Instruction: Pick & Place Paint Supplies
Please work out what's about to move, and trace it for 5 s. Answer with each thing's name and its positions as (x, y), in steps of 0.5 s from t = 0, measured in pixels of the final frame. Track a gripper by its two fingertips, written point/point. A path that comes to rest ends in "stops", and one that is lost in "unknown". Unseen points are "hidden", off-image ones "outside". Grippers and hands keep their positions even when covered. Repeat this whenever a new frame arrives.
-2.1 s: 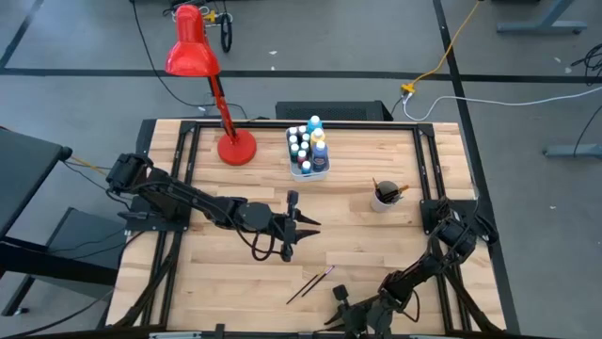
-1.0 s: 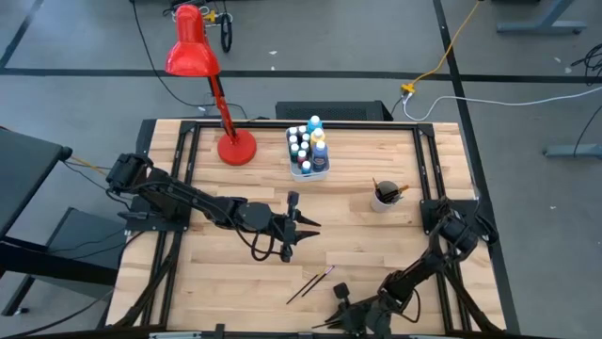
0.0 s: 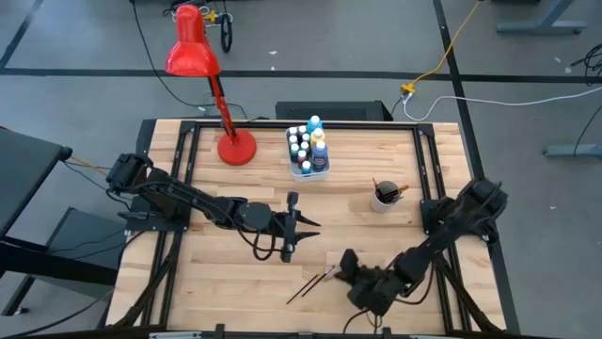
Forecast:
slim dark paintbrush: (340, 279) (334, 268) (329, 256) (321, 252) (316, 251) (315, 251) (314, 254) (321, 236) (334, 205) (338, 186) (340, 189)
robot's left gripper: (321, 225)/(320, 232) (324, 219)/(323, 225) (328, 229)/(325, 237) (331, 228)/(327, 240) (332, 226)/(329, 239) (331, 231)/(329, 237) (330, 233)/(330, 233) (332, 220)/(332, 220) (338, 190)/(338, 190) (338, 175)/(338, 175) (340, 175)/(340, 176)
robot's right gripper: (335, 278)/(335, 278) (333, 260)/(332, 260) (321, 265)/(320, 265) (315, 266)/(315, 266) (310, 261)/(310, 261) (310, 264)/(310, 264) (311, 268)/(310, 268) (314, 246)/(313, 246) (324, 237)/(323, 236) (336, 239)/(335, 235) (368, 228)/(368, 224)

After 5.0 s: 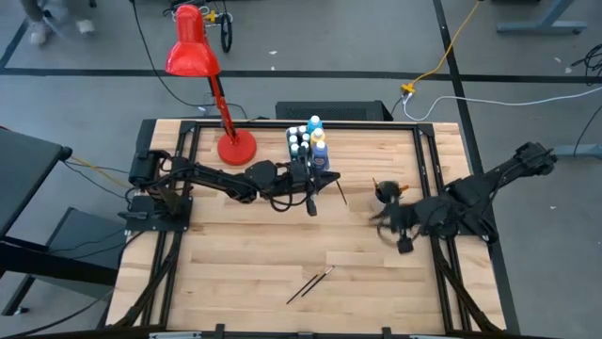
slim dark paintbrush: (340, 189) (340, 188) (340, 188) (340, 188) (340, 189) (345, 188) (369, 183) (377, 187) stops
robot's left gripper: (340, 175)/(340, 176) (340, 178)/(340, 178) (340, 178)/(340, 178) (340, 178)/(340, 178) (340, 179)/(340, 179) (340, 179)/(340, 183) (339, 182)/(339, 187) (338, 183)/(339, 188) (338, 184)/(339, 189) (329, 214)/(329, 219) (313, 218)/(313, 222)
robot's right gripper: (368, 228)/(368, 224) (365, 190)/(365, 186) (353, 188)/(355, 179) (338, 189)/(339, 178) (330, 189)/(330, 184) (334, 186)/(334, 186) (363, 172)/(363, 172) (370, 176)/(371, 175) (367, 178)/(370, 171) (357, 204)/(355, 195) (341, 255)/(333, 242)

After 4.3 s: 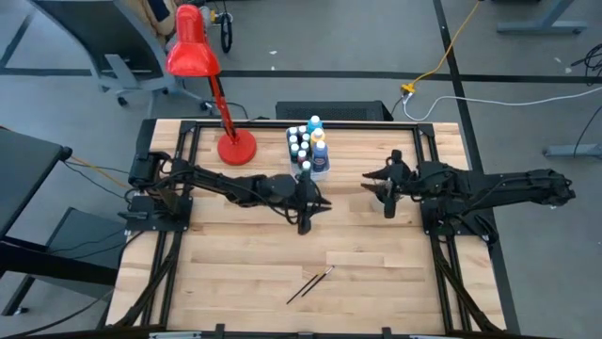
black paintbrush with pale bristles: (318, 282) (318, 282) (318, 282) (318, 281) (318, 280) (320, 272) (334, 237) (368, 198) (384, 193) hidden hidden
thin black paintbrush: (303, 288) (303, 288) (303, 288) (302, 288) (300, 285) (298, 280) (297, 267) (298, 260) stops
robot's left gripper: (332, 203)/(332, 207) (322, 219)/(323, 224) (296, 200)/(297, 203) stops
robot's right gripper: (361, 183)/(363, 174) (347, 234)/(342, 223) (330, 275)/(322, 263) (326, 281)/(319, 270) (324, 276)/(321, 272) (321, 272)/(321, 272) (339, 233)/(338, 233) (372, 194)/(372, 193) (398, 180)/(398, 180) (390, 190)/(388, 190) (388, 190)/(384, 188)

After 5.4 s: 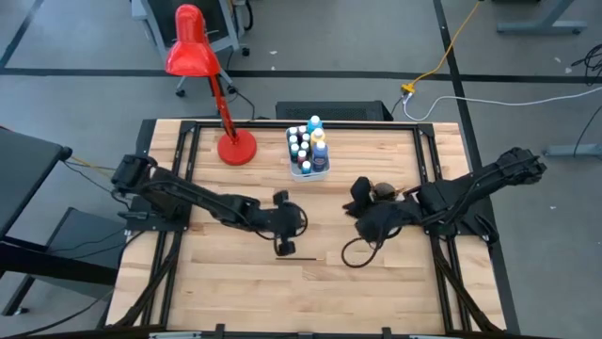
robot's left gripper: (306, 219)/(307, 222) (301, 240)/(301, 243) (285, 222)/(285, 225) (285, 221)/(285, 225) (285, 226)/(285, 230) (287, 228)/(287, 232) stops
robot's right gripper: (347, 210)/(345, 206) (321, 253)/(319, 247) (306, 262)/(306, 256) (309, 267)/(308, 262) (309, 272)/(308, 267) (299, 244)/(298, 239) (302, 245)/(300, 240) (303, 240)/(301, 235) (305, 242)/(305, 241) (304, 243)/(304, 243) (304, 251)/(304, 249)

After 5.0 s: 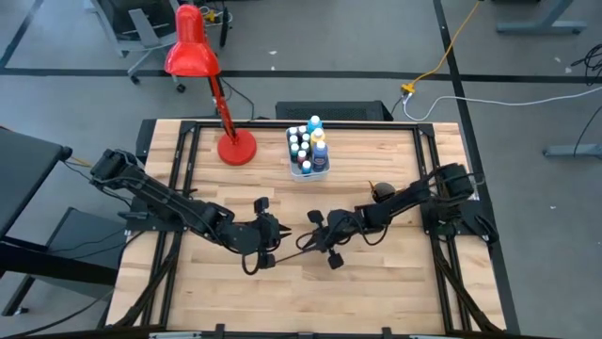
thin black paintbrush: (294, 255) (294, 257) (296, 254) (303, 250) (303, 250) (303, 250) (302, 248) (302, 248) (313, 258) (333, 268) (343, 273)
robot's right gripper: (304, 251)/(304, 249) (301, 261)/(298, 254) (298, 257)/(297, 256) (312, 241)/(312, 241) (323, 238)/(323, 237) (312, 256)/(311, 247) (307, 250)/(308, 241) (304, 248)/(304, 247) (309, 237)/(309, 237) (325, 254)/(323, 246) (350, 276)/(343, 265)

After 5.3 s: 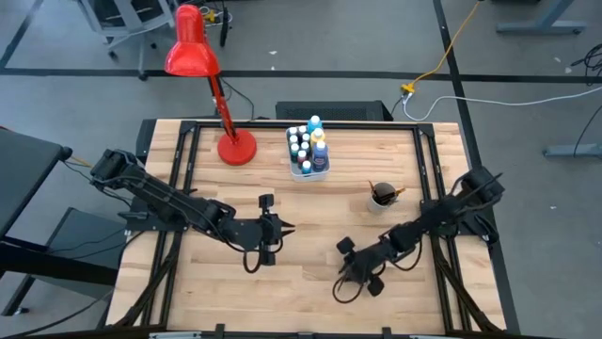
thin black paintbrush: (346, 275) (337, 268) (322, 272) (322, 272) (322, 271) (322, 269) (341, 238) (372, 207) hidden hidden hidden
robot's left gripper: (294, 226)/(294, 229) (294, 226)/(294, 229) (294, 226)/(294, 229) (294, 226)/(294, 229) (294, 226)/(294, 229) (294, 226)/(294, 229) (294, 226)/(294, 229) (294, 226)/(294, 229) (295, 226)/(295, 229) (295, 226)/(295, 229) (277, 209)/(277, 212)
robot's right gripper: (347, 279)/(341, 271) (334, 271)/(333, 270) (316, 278)/(316, 277) (315, 278)/(313, 273) (318, 276)/(315, 268) (316, 274)/(316, 273) (324, 252)/(324, 251) (374, 201)/(374, 201) (380, 203)/(380, 201) (377, 202)/(374, 198) (359, 217)/(358, 211)

